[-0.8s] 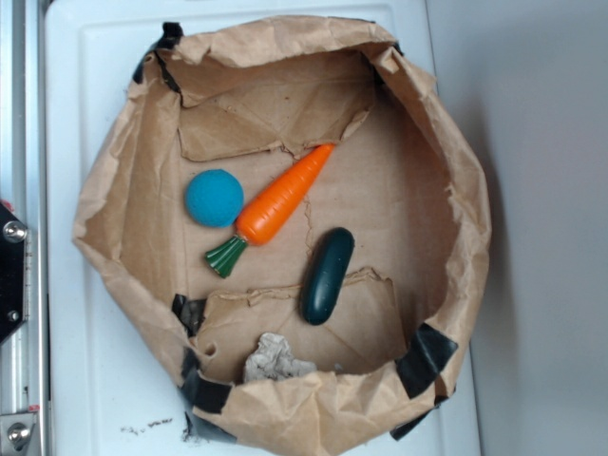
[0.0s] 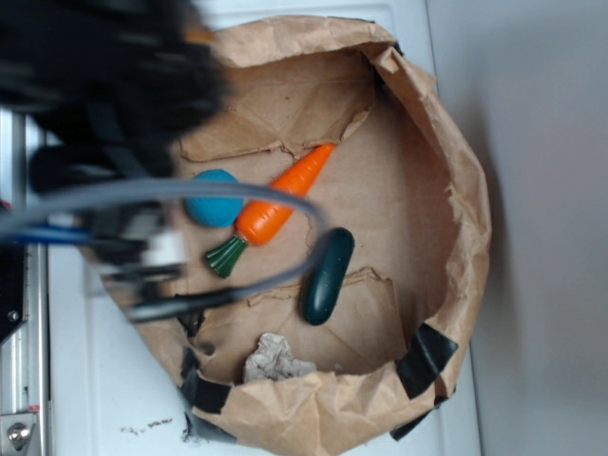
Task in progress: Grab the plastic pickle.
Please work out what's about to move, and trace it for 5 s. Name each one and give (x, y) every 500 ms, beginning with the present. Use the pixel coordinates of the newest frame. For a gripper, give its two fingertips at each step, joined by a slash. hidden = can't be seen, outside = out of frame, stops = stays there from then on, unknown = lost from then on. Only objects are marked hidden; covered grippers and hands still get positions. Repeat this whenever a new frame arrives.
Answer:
dark green plastic pickle: (328, 276) (328, 276) (328, 276) (328, 276) (328, 276) (328, 276) (328, 276) (328, 276) (334, 285) (338, 291) (329, 302)
black robot gripper: (122, 239)/(110, 122) (189, 239)/(161, 132) (256, 238)/(212, 142) (316, 248)/(258, 164) (343, 283)/(284, 202) (358, 302)/(300, 222) (361, 308)/(302, 230) (361, 312)/(302, 235) (357, 308)/(315, 256) (356, 305)/(323, 270) (351, 315)/(313, 279)

